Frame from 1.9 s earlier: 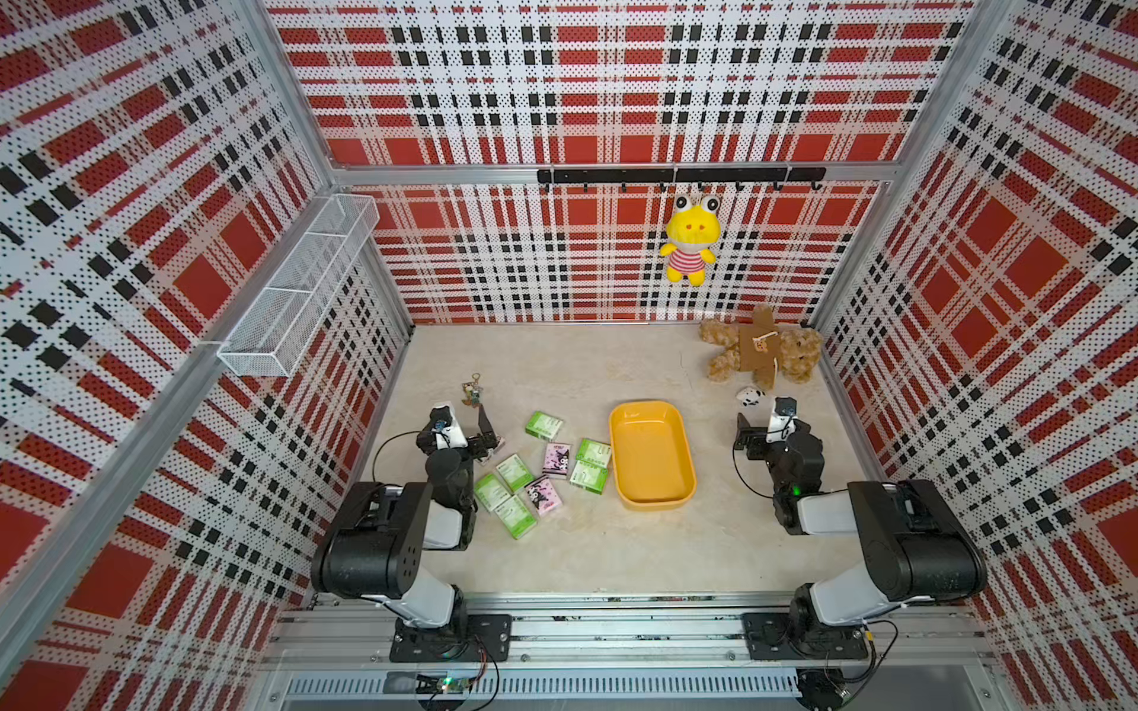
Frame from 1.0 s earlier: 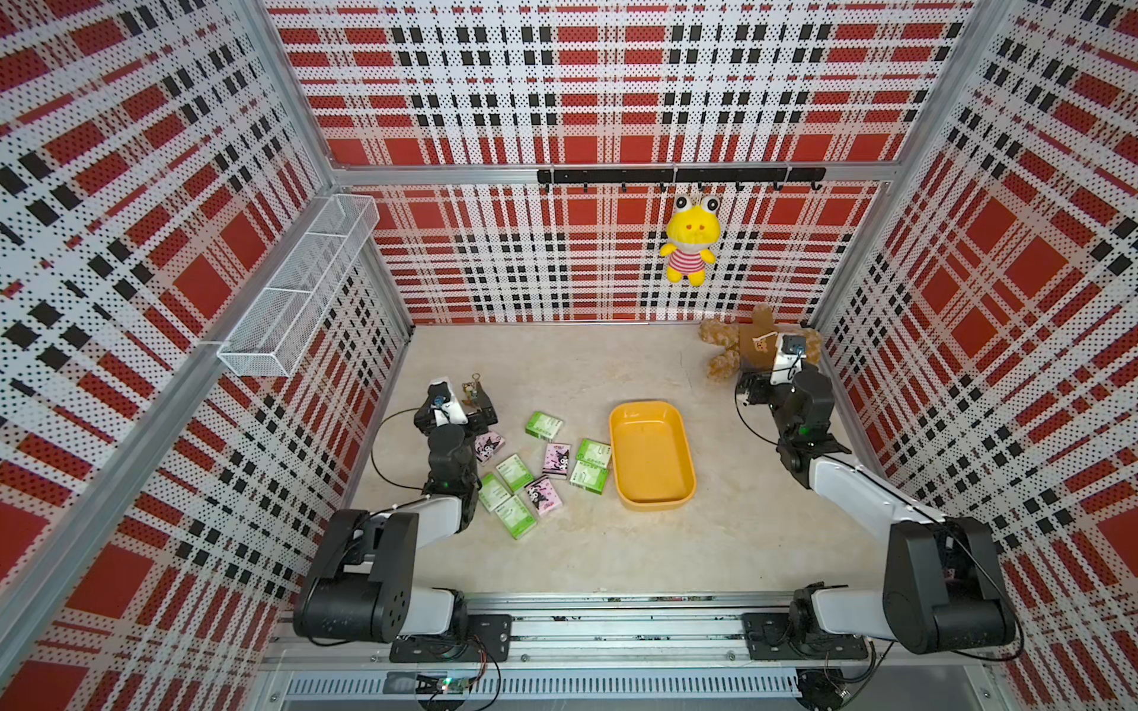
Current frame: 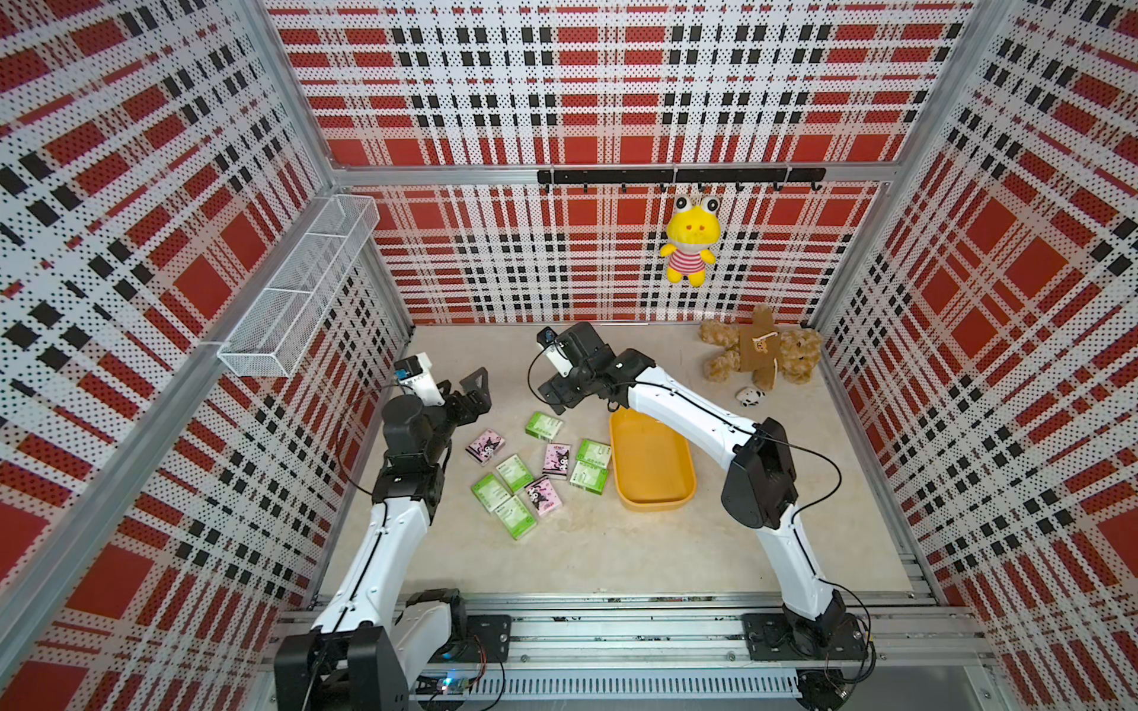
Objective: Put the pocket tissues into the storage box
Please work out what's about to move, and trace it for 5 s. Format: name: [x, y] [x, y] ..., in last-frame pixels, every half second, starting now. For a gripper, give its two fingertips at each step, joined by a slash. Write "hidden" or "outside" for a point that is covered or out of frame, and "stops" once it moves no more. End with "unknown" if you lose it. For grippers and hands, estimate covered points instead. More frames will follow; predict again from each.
green tissue pack: [544, 425] [544, 425] [544, 425] [541, 427] [538, 428] [537, 428] [533, 430] [535, 396] [586, 398] [625, 423] [634, 438]
robot's left gripper: [448, 382]/[484, 370] [454, 392]/[485, 380] [454, 392]/[485, 381] [450, 383]/[482, 370] [446, 376]/[477, 362] [448, 377]/[479, 363] [449, 378]/[480, 364] [455, 378]/[484, 364] [496, 372]/[528, 363] [509, 378]/[541, 368] [512, 378]/[545, 370]
robot's right gripper: [544, 394]/[577, 367] [535, 414]/[564, 387] [535, 425]/[564, 399] [524, 441]/[550, 415] [523, 449]/[548, 423] [531, 446]/[551, 425] [532, 443]/[544, 429] [535, 409]/[549, 396] [586, 411]/[599, 397] [629, 439]/[642, 426] [632, 447]/[647, 434]

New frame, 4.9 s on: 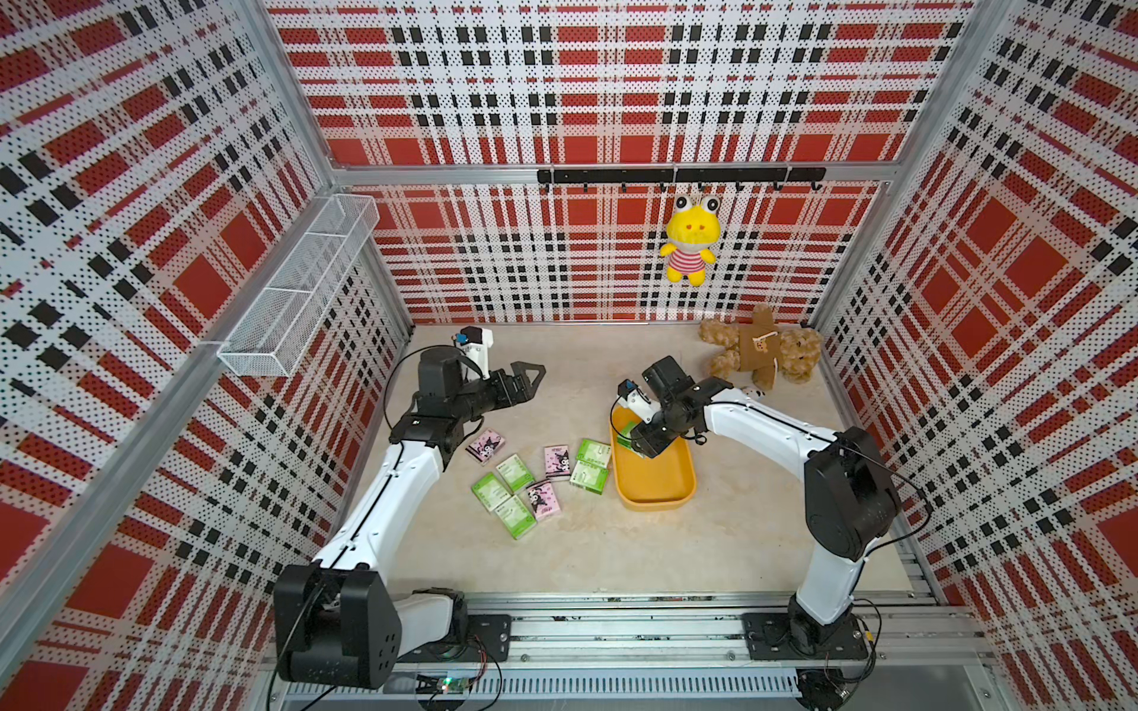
robot's right gripper: [633, 448]/[648, 435] [628, 441]/[644, 428] [632, 444]/[647, 429] [627, 442]/[645, 422] [625, 427]/[647, 406] [618, 474]/[640, 455] [618, 470]/[640, 456] [625, 463]/[648, 451] [627, 463]/[651, 451] [620, 445]/[644, 433] [624, 441]/[648, 428]

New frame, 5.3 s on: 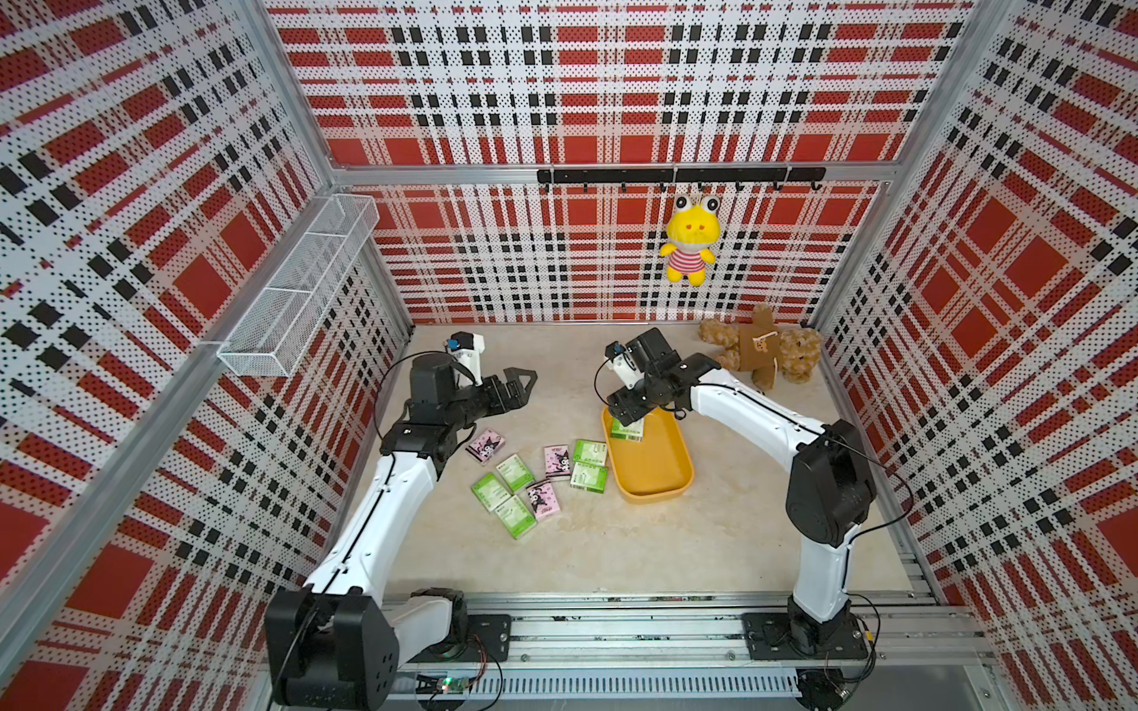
green tissue pack: [626, 427] [626, 427] [626, 427] hidden hidden hidden hidden hidden hidden [653, 427] [653, 427]
green tissue pack: [589, 451] [589, 451] [589, 451] [589, 451] [589, 451] [589, 451] [588, 452] [586, 453] [585, 447] [585, 418] [646, 406]
robot's left gripper: [499, 383]/[534, 374] [439, 383]/[473, 364] [445, 388]/[478, 368] [450, 389]/[482, 371] [450, 389]/[483, 371] [452, 392]/[485, 374] [452, 393]/[485, 375] [452, 394]/[485, 376] [452, 395]/[485, 376] [454, 395]/[486, 377] [462, 395]/[495, 378]
robot's right gripper: [609, 413]/[635, 395] [555, 430]/[578, 407] [575, 447]/[596, 423] [584, 462]/[605, 438] [585, 464]/[604, 441] [587, 465]/[606, 440] [587, 463]/[606, 438] [587, 466]/[605, 442] [588, 466]/[602, 448] [582, 438]/[596, 421] [645, 426]/[663, 411]

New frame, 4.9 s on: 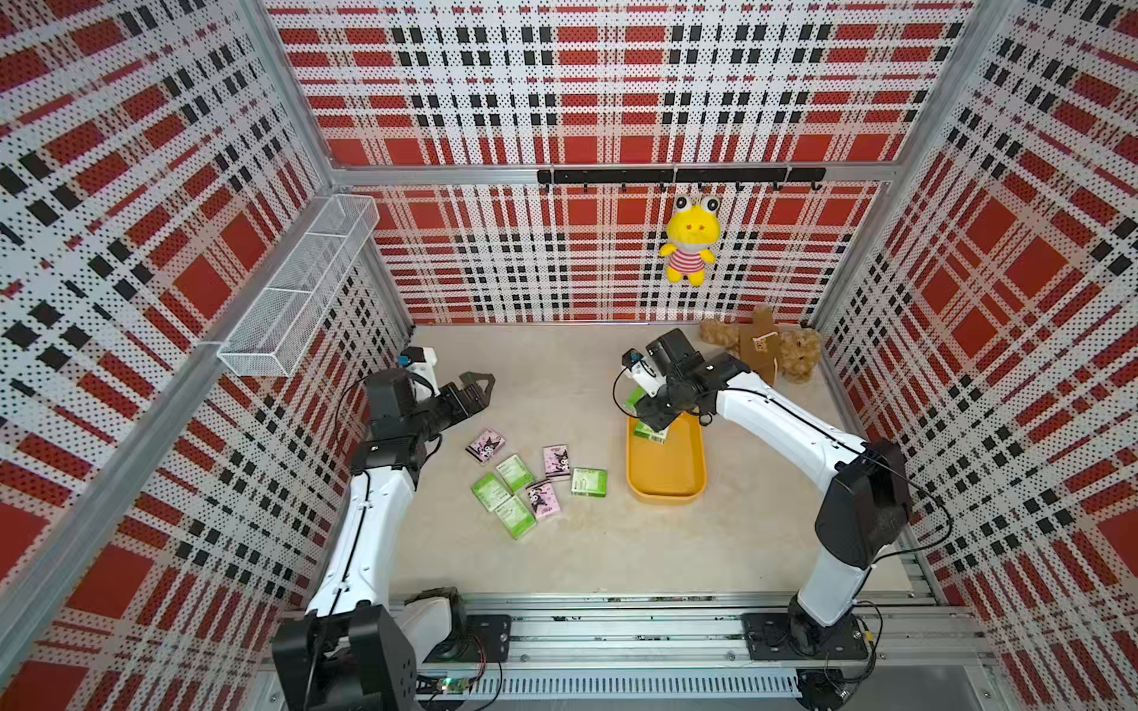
green tissue pack: [645, 403] [649, 419] [653, 434] stops
robot's right gripper: [639, 419]/[657, 403] [657, 441]/[674, 425] [657, 458]/[672, 443] [649, 458]/[666, 441] [646, 452]/[666, 433] [642, 471]/[663, 456] [635, 486]/[656, 472] [638, 475]/[659, 461] [637, 459]/[659, 444] [591, 452]/[609, 428] [593, 476]/[608, 449]

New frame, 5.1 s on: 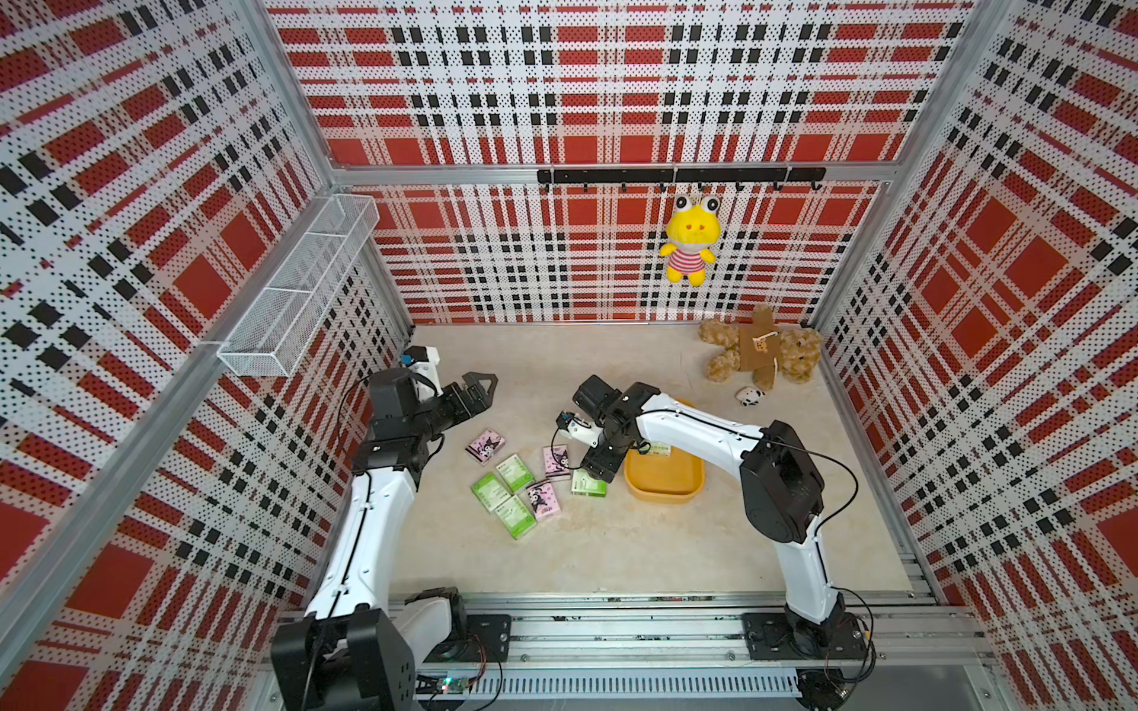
green tissue pack: [589, 482] [588, 482] [587, 485] [586, 485] [585, 482] [584, 479] [605, 447] [646, 423] [665, 421] stops
robot's right gripper: [592, 478]/[608, 450] [586, 490]/[600, 461] [583, 494]/[597, 465] [584, 500]/[598, 471] [585, 503]/[600, 477] [583, 495]/[595, 475] [588, 454]/[604, 438] [646, 437]/[667, 427] [663, 429]/[686, 421] [654, 427]/[676, 417] [651, 437]/[668, 422]

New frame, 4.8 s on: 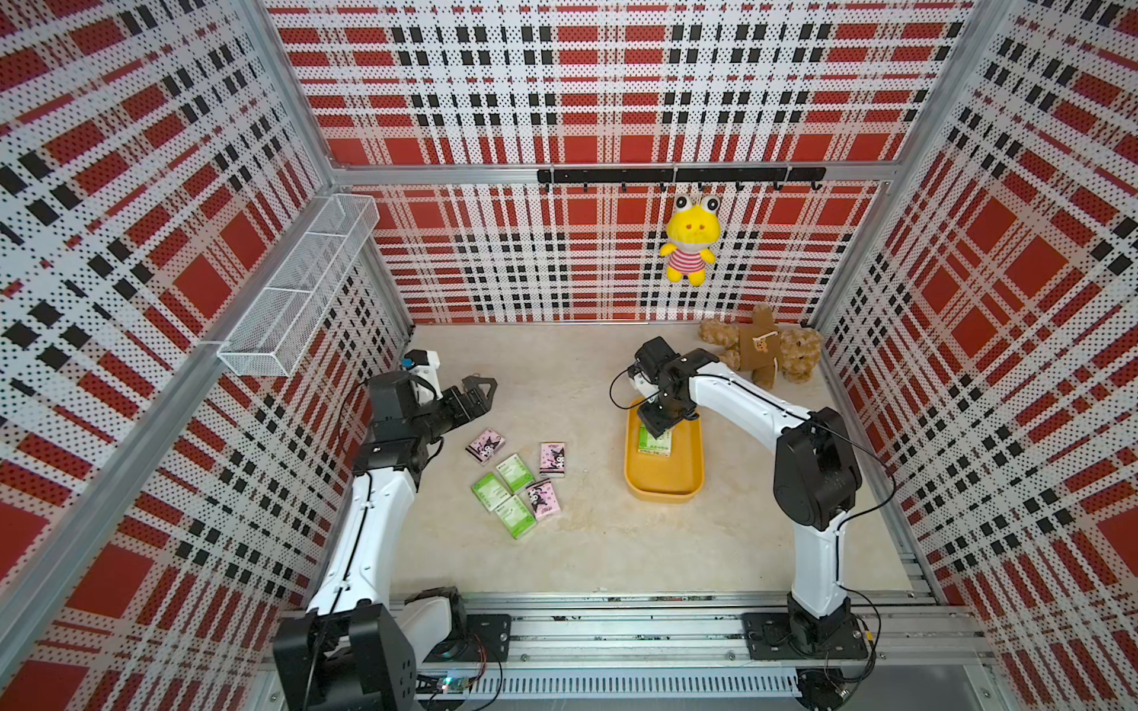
pink tissue pack: [542, 499] [542, 499] [542, 499] [542, 499] [542, 499] [542, 499] [542, 499] [542, 499] [546, 501] [553, 498] [587, 452]
robot's left gripper: [461, 399]/[494, 382] [461, 399]/[494, 382] [461, 399]/[494, 383] [460, 399]/[493, 382] [433, 399]/[467, 376] [429, 400]/[463, 376] [432, 402]/[465, 379] [434, 405]/[466, 382] [435, 408]/[467, 385] [434, 407]/[467, 385] [440, 392]/[473, 371]
robot's right gripper: [650, 430]/[669, 417] [653, 440]/[669, 424] [647, 427]/[668, 406] [578, 464]/[595, 436] [542, 486]/[570, 468] [535, 501]/[566, 486] [532, 498]/[563, 484] [527, 497]/[557, 483] [531, 503]/[559, 489] [541, 500]/[557, 492] [562, 457]/[580, 452]

